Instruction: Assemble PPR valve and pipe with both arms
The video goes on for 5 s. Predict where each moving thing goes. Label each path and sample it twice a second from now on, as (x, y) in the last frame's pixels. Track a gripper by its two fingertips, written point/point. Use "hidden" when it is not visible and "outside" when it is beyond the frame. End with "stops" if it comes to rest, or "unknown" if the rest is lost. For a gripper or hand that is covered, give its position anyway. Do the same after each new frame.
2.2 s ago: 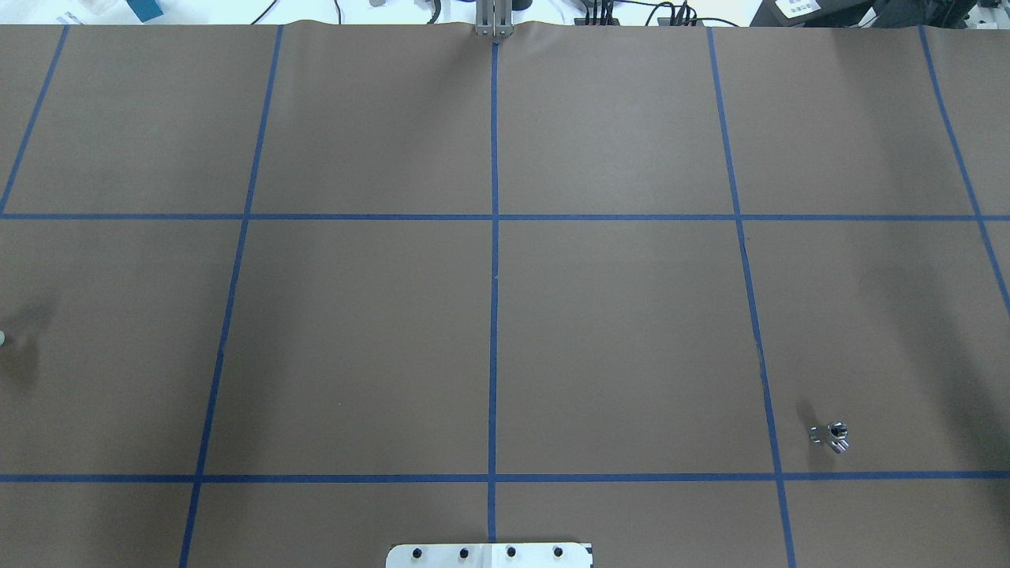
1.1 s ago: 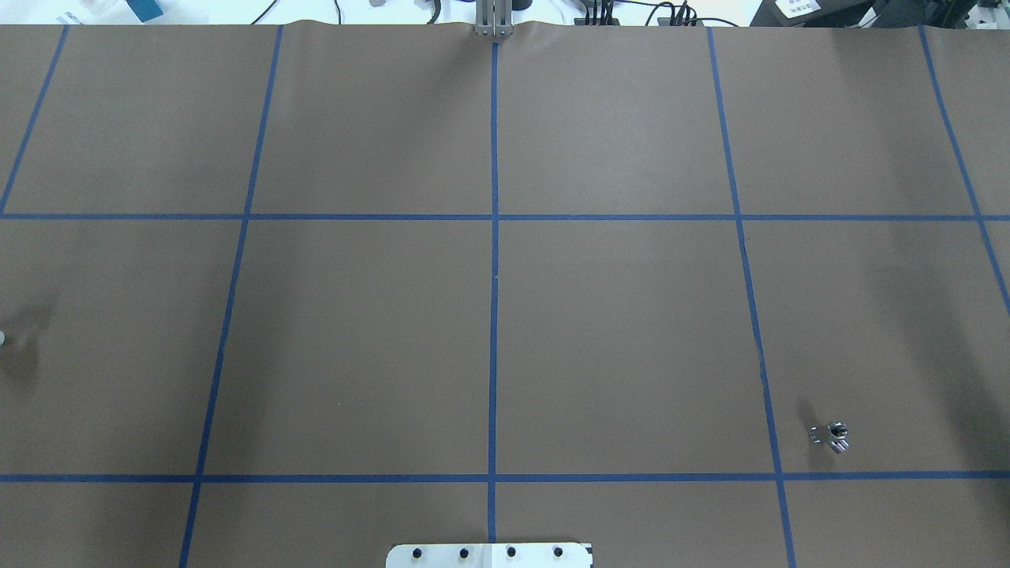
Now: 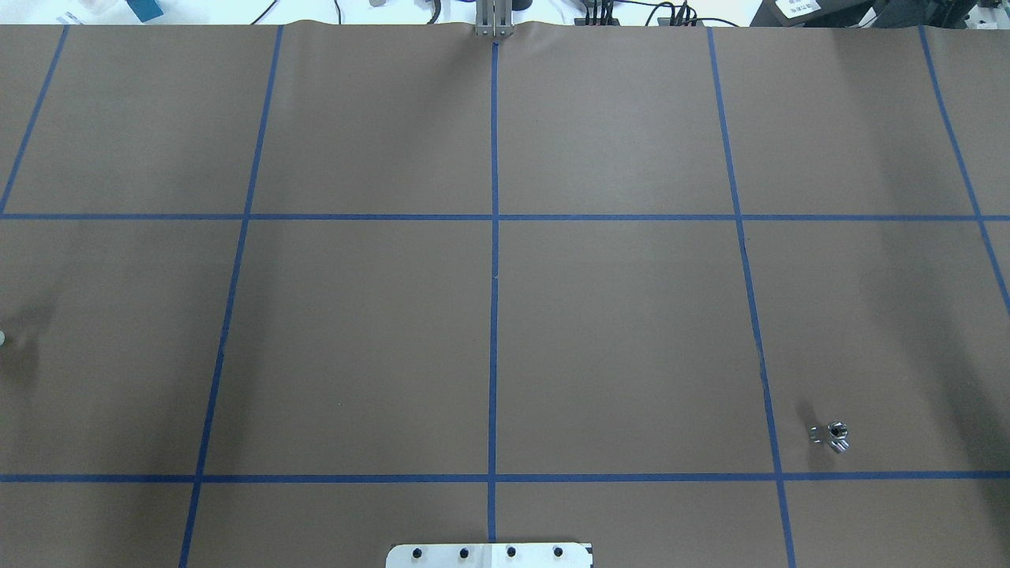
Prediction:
white PPR valve: (2, 338) (2, 338) (2, 338) (2, 338) (2, 338) (2, 334) (21, 309) (156, 274) (347, 274) (455, 272) (495, 267)
robot's left gripper: outside outside outside outside outside outside outside (110, 254)/(136, 249) (334, 266)/(361, 259) (451, 266)/(473, 255) (487, 264)/(507, 252)

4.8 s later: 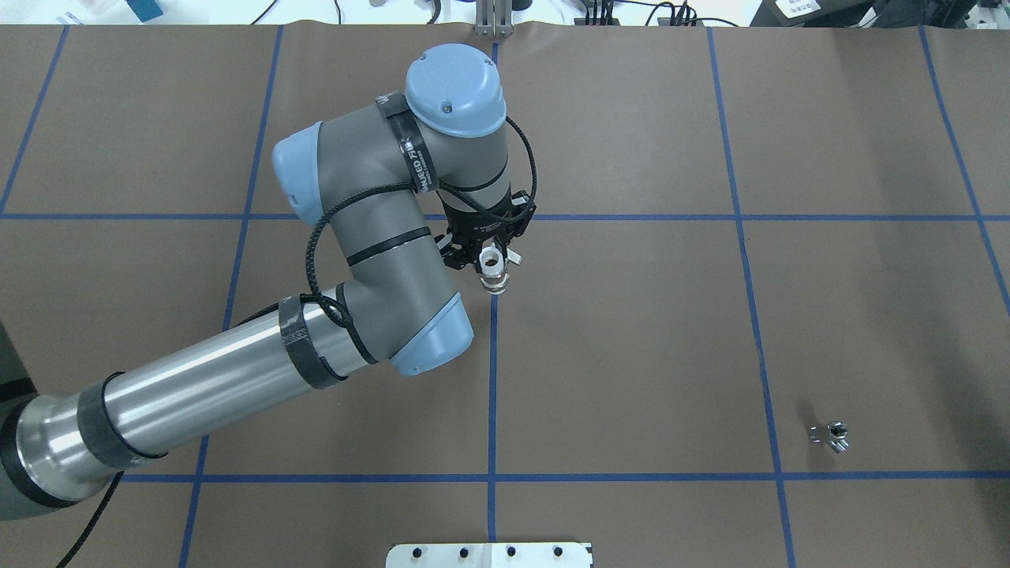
robot's left gripper: (476, 266)/(498, 254) (493, 262)/(512, 249) (488, 258)/(507, 245) (486, 258)/(504, 245) (484, 259)/(503, 246) (482, 259)/(501, 247) (483, 259)/(502, 246) (482, 260)/(501, 248) (472, 265)/(513, 238) (448, 269)/(502, 236) (354, 289)/(417, 263)
robot's right gripper: outside outside outside outside outside outside outside outside outside (982, 277)/outside (877, 309)/(933, 308)

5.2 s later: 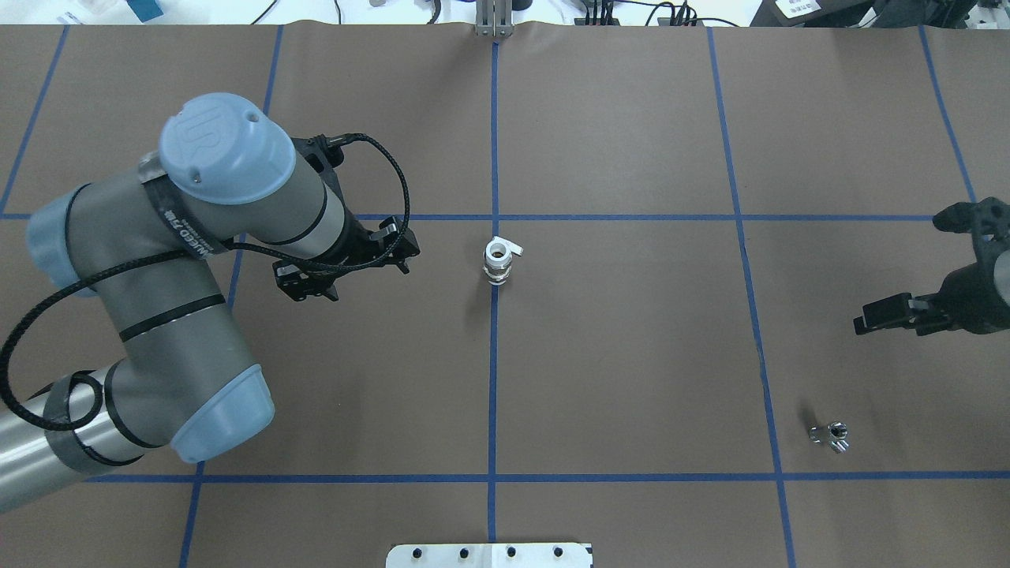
chrome pipe fitting: (832, 435) (832, 435) (832, 435) (832, 435) (831, 435) (831, 435) (830, 435) (827, 431) (776, 377) (654, 302) (546, 242)
robot's left gripper: (335, 292)/(400, 269) (303, 298)/(370, 282) (302, 298)/(369, 282) (302, 299)/(368, 283) (302, 299)/(368, 283) (301, 299)/(367, 283) (302, 300)/(368, 283) (302, 301)/(368, 284) (265, 303)/(333, 293) (180, 289)/(249, 289) (116, 293)/(182, 298)
robot's right gripper: (853, 333)/(910, 334) (814, 407)/(871, 399) (811, 429)/(863, 414) (817, 435)/(866, 422) (817, 440)/(863, 427) (816, 442)/(857, 430) (825, 439)/(842, 435) (823, 431)/(839, 426) (778, 385)/(795, 382) (649, 300)/(668, 301) (532, 243)/(551, 249)

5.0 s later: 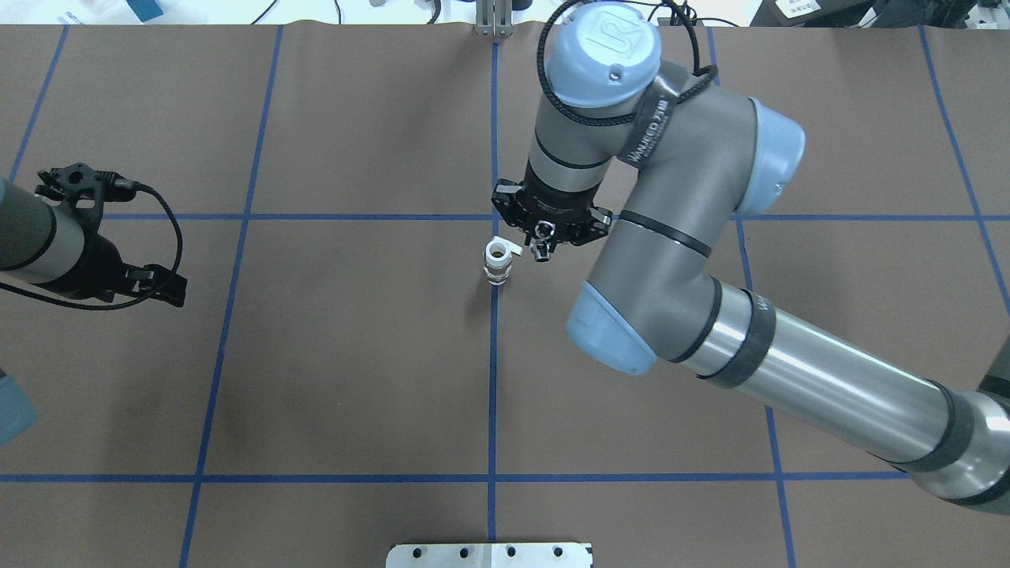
chrome pipe fitting: (541, 240) (502, 225) (499, 230) (499, 236) (499, 242) stops
robot's left gripper: (114, 294)/(179, 299) (86, 294)/(150, 301) stops
robot's right gripper: (528, 241)/(547, 247) (488, 220)/(505, 229) (487, 230)/(504, 239) (488, 237)/(505, 246) stops

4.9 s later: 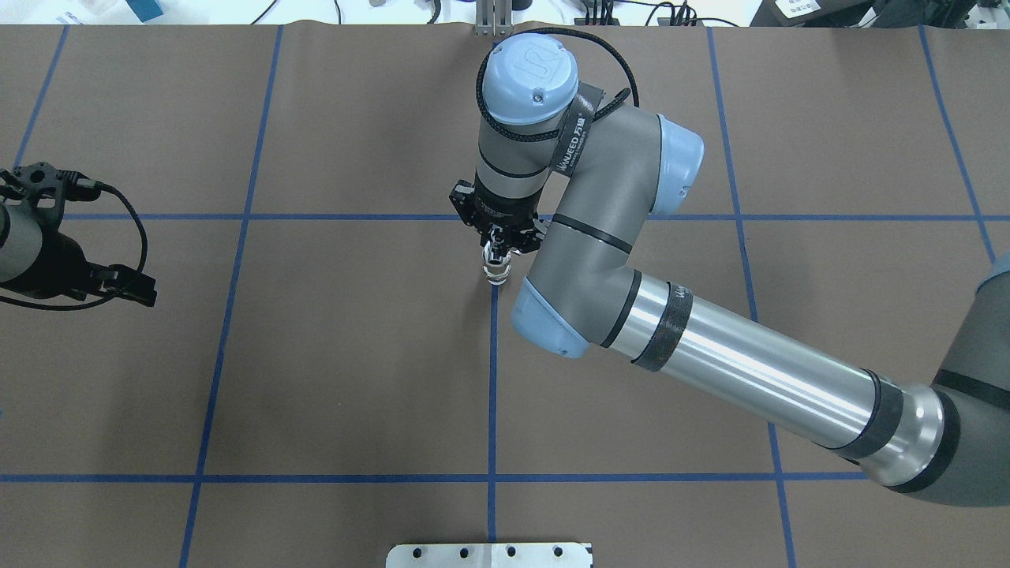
robot's left gripper: (86, 293)/(151, 299) (86, 293)/(150, 299) (87, 293)/(151, 299) (76, 287)/(140, 292) (20, 269)/(84, 279) outside outside outside outside outside outside
robot's right gripper: (487, 245)/(504, 253) (481, 241)/(514, 256) (473, 230)/(530, 257) (579, 236)/(640, 259) (757, 255)/(817, 263) (950, 265)/(1008, 261) outside outside outside outside outside

